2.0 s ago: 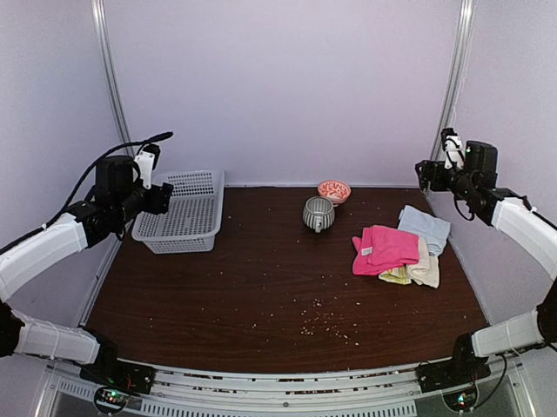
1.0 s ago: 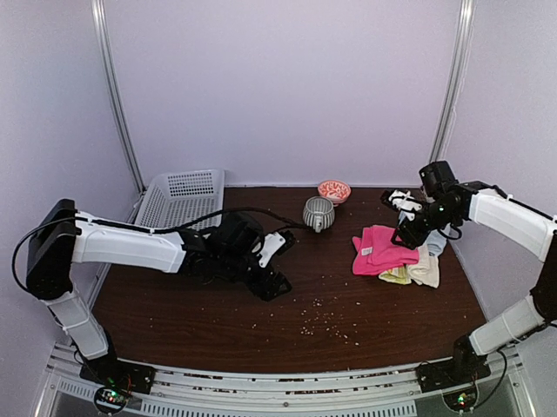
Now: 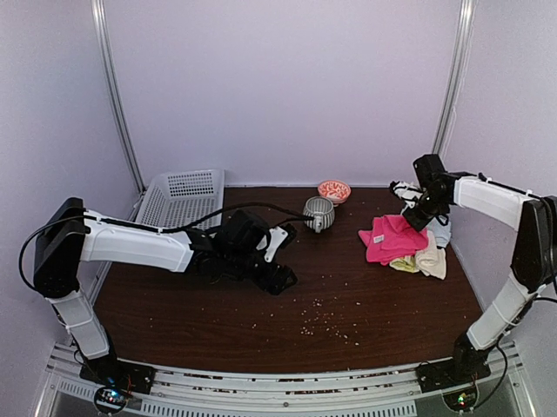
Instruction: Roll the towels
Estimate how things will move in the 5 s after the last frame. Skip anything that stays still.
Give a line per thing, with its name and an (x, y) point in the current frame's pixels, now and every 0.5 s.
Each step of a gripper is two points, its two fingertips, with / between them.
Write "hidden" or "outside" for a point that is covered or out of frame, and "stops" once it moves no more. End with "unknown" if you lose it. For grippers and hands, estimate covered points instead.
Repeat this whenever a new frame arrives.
pink towel: (393, 238) (358, 237) (338, 209) (349, 279) (342, 297) (341, 300) (343, 300) (330, 283) (327, 275) (337, 281) (340, 283)
robot's left gripper: (277, 267)/(296, 281) (239, 228)/(267, 236) (171, 204)/(205, 201) (223, 243)/(246, 256) (247, 276)/(269, 305) (259, 290)/(271, 312) (269, 288)/(277, 302) (267, 272)/(267, 272) (208, 154)/(208, 154) (228, 250)/(231, 253) (253, 289)/(263, 308)
robot's right gripper: (411, 220)/(411, 219) (356, 185)/(356, 185) (376, 122)/(376, 121) (421, 259)/(425, 251) (400, 271)/(402, 258) (378, 284)/(383, 270) (384, 280)/(386, 275) (379, 254)/(379, 253) (406, 162)/(406, 162) (408, 246)/(408, 245) (400, 254)/(400, 253)

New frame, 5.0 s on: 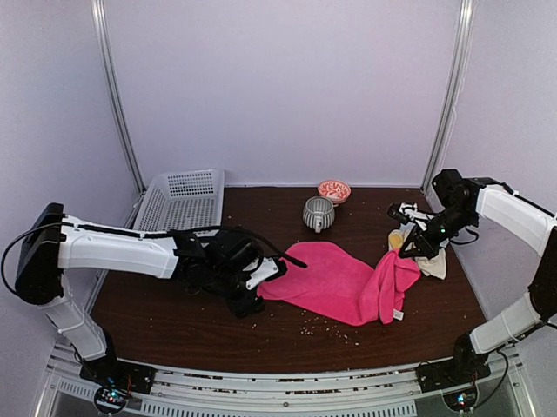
pink towel: (340, 283) (340, 283) (340, 283) (340, 280) (338, 271) (333, 283) (324, 325) (322, 340) (322, 340) (322, 340) (321, 323)
robot's left gripper: (252, 289)/(263, 309) (259, 284)/(267, 295) (258, 287)/(266, 300) (259, 294)/(259, 294) (238, 223)/(238, 223) (191, 213)/(191, 213) (214, 269)/(214, 269) stops
robot's right gripper: (400, 254)/(400, 254) (399, 255)/(399, 254) (398, 255)/(398, 254) (397, 253)/(397, 252) (395, 196)/(395, 196) (419, 213)/(419, 211) (394, 241)/(398, 236) (389, 291)/(391, 276) (386, 310)/(386, 294) (380, 304)/(380, 294) (379, 303)/(379, 303)

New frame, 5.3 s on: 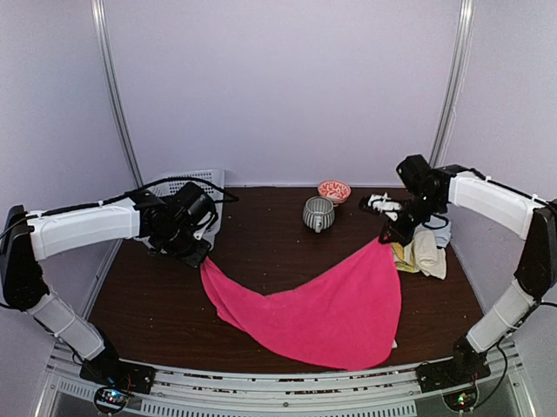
pink towel: (321, 313) (294, 239) (292, 258) (294, 302) (292, 295) stops
robot's left gripper: (197, 256)/(197, 256) (155, 216)/(155, 216) (129, 218)/(129, 218) (182, 249)/(182, 249) (182, 234)/(199, 237) (168, 291)/(186, 294) (167, 324)/(184, 325) (171, 328)/(185, 329) (180, 327)/(181, 327) (175, 318)/(176, 318) (167, 327)/(167, 327)
robot's right gripper: (381, 241)/(381, 241) (416, 167)/(416, 167) (438, 215)/(438, 215) (410, 235)/(410, 235) (399, 223)/(407, 219) (396, 281)/(399, 270) (397, 323)/(395, 308) (406, 339)/(400, 325) (403, 335)/(402, 331) (414, 327)/(414, 326) (428, 325)/(422, 313)

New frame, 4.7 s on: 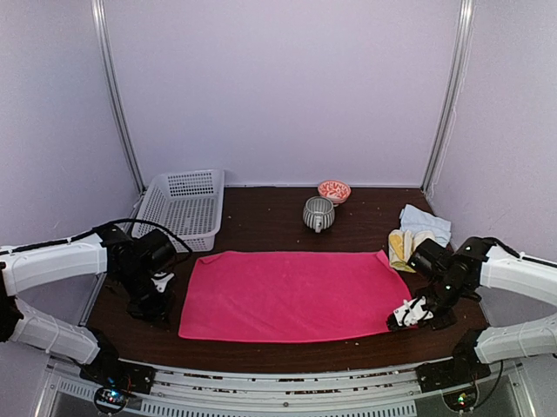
pink towel: (294, 297) (294, 297) (292, 300) (290, 303) (290, 307) stops
robot's left gripper: (169, 328)/(169, 328) (179, 303)/(179, 303) (195, 312)/(196, 312) (185, 328)/(185, 328) (168, 342)/(169, 342) (181, 263)/(204, 276) (198, 266)/(204, 278) (189, 267)/(202, 270) (187, 280)/(196, 274) (190, 277)/(196, 271) (198, 275)/(203, 270)
robot's right gripper: (420, 325)/(420, 325) (428, 316)/(420, 302) (401, 312)/(399, 301) (407, 328)/(404, 316) (410, 342)/(403, 328) (395, 293)/(395, 279) (383, 266)/(389, 257) (382, 266)/(388, 258) (381, 263)/(387, 255) (381, 263)/(387, 254) (382, 268)/(388, 260)

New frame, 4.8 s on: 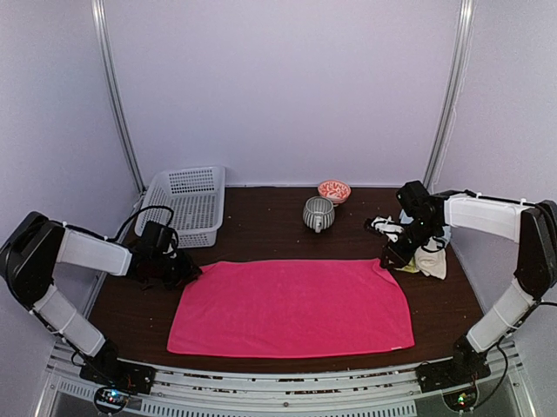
robot's left gripper: (196, 276)/(201, 271) (201, 269)/(202, 268) (198, 267)/(198, 267) (193, 265)/(193, 265) (192, 266)/(192, 265) (192, 266)/(192, 266) (190, 264)/(190, 264) (185, 251)/(185, 251) (189, 253)/(189, 253) (193, 259)/(193, 259) (187, 263)/(187, 263)
robot's right gripper: (382, 265)/(388, 257) (382, 266)/(388, 258) (381, 263)/(388, 255) (382, 269)/(389, 261) (388, 258)/(396, 253) (384, 260)/(387, 258) (391, 250)/(392, 249) (391, 238)/(391, 238) (392, 242)/(392, 242) stops

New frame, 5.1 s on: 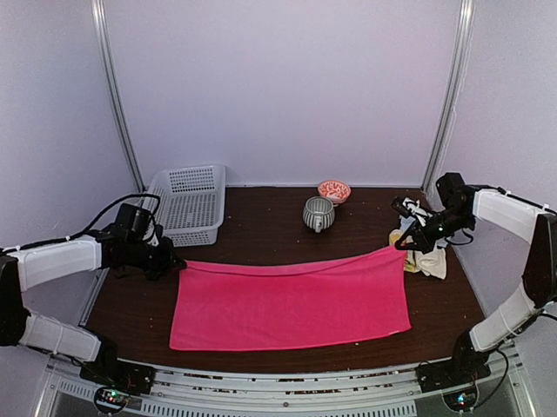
pink towel: (292, 303) (292, 314) (292, 318) (292, 320) (291, 321) stops
robot's left gripper: (185, 265)/(185, 265) (181, 291)/(181, 290) (176, 311)/(176, 311) (177, 311)/(177, 311) (173, 319)/(173, 319) (172, 329)/(172, 329) (171, 327)/(171, 327) (166, 346)/(168, 345) (160, 316)/(166, 313) (184, 290)/(184, 290) (179, 306)/(179, 306)
robot's right gripper: (397, 246)/(397, 245) (406, 273)/(406, 273) (411, 296)/(411, 295) (413, 308)/(413, 308) (411, 312)/(411, 312) (404, 323)/(404, 322) (405, 321)/(405, 320) (413, 331)/(410, 325) (416, 315)/(413, 305) (391, 289)/(393, 282) (391, 299)/(394, 291)

